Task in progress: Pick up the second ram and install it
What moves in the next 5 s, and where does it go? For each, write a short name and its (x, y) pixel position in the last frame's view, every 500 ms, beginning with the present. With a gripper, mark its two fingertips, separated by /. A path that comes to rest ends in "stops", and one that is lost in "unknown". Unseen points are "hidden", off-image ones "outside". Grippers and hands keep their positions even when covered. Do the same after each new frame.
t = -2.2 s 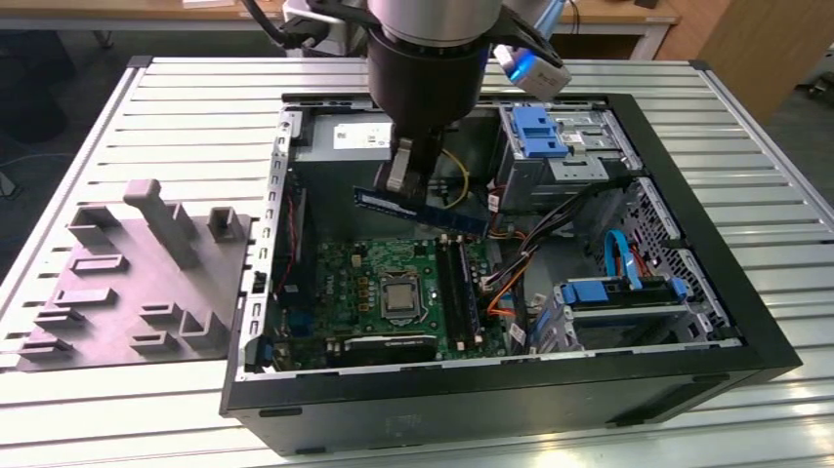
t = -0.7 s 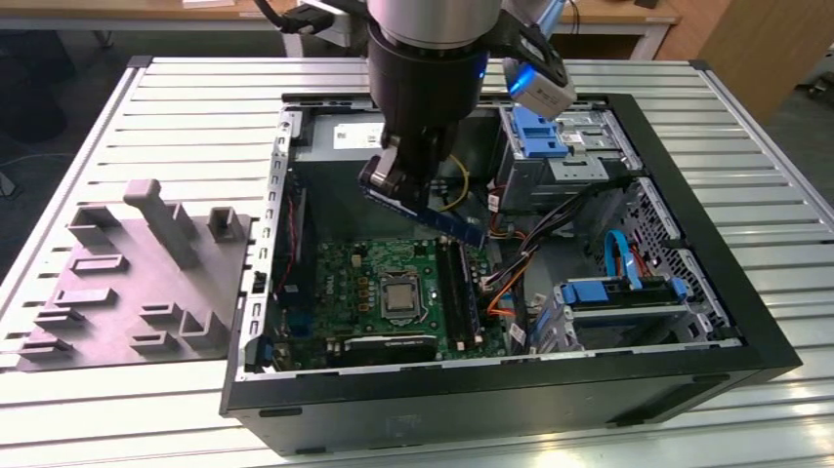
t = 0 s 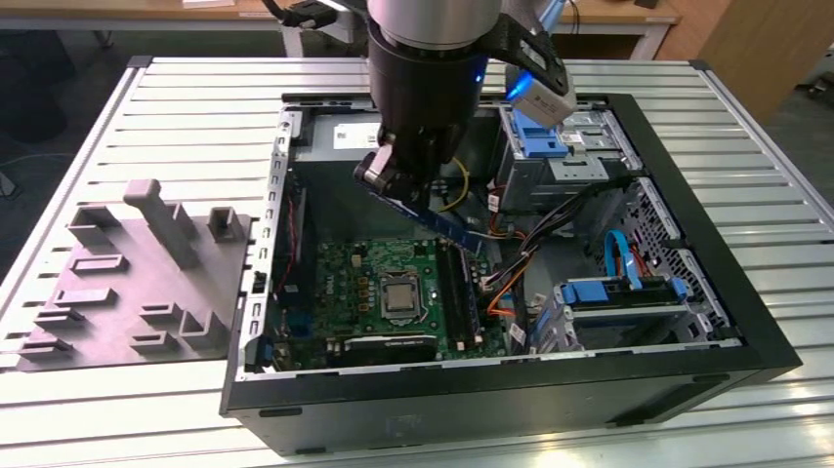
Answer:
blue RAM stick: (422, 218) (424, 220) (426, 223) (427, 226) (429, 229) (430, 232) (431, 235) stops

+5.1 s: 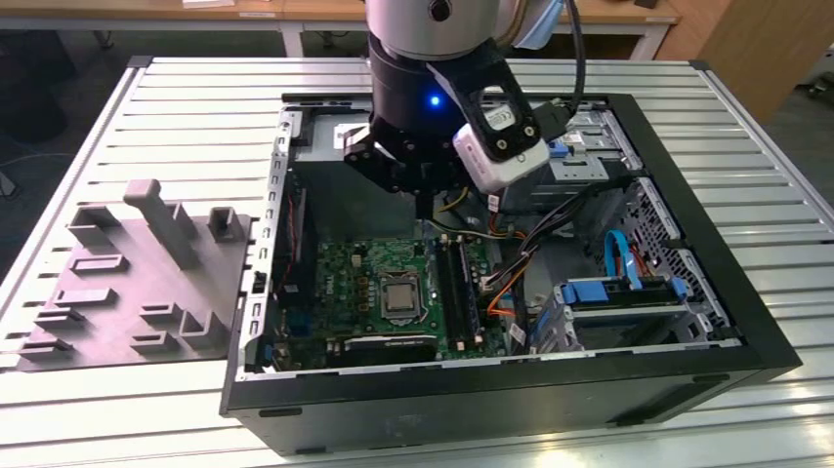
blue RAM stick: (426, 239) (430, 242) (433, 245) (437, 248) (442, 253) (447, 259) (449, 264) (451, 267) (451, 269) stops
gripper: (425, 214)/(424, 214) (426, 212)/(424, 212) (426, 215)/(425, 215) (434, 216)/(433, 216) (440, 221)/(439, 221) (444, 226)/(443, 226) (447, 231)/(446, 232) (448, 237)/(447, 237) (448, 238)/(447, 238) (450, 243)/(448, 243) (454, 244)/(453, 244)

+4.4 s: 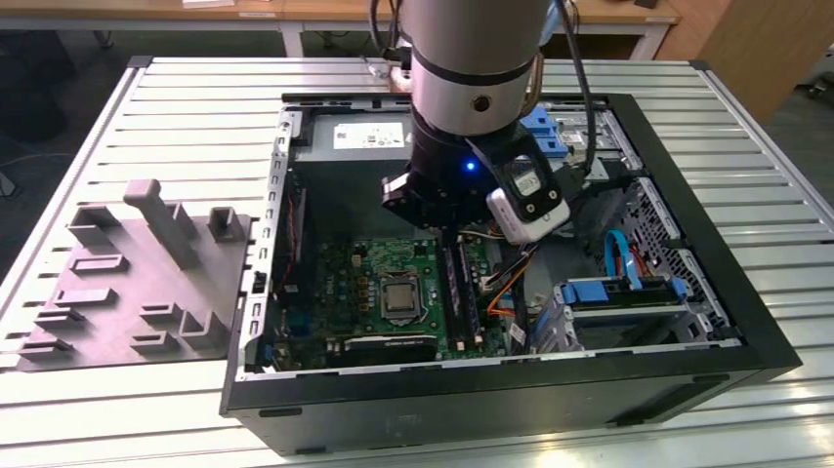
blue RAM stick: (452, 270) (456, 272) (459, 274) (460, 276) (461, 279) (462, 280) (464, 283) (463, 285) (462, 288) stops
gripper: (449, 242)/(448, 242) (453, 244)/(452, 244) (457, 246)/(456, 246) (458, 249)/(456, 249) (457, 251)/(456, 252) (458, 255)/(456, 256) (459, 257)/(458, 257) (459, 261)/(458, 261) (458, 265)/(457, 265) stops

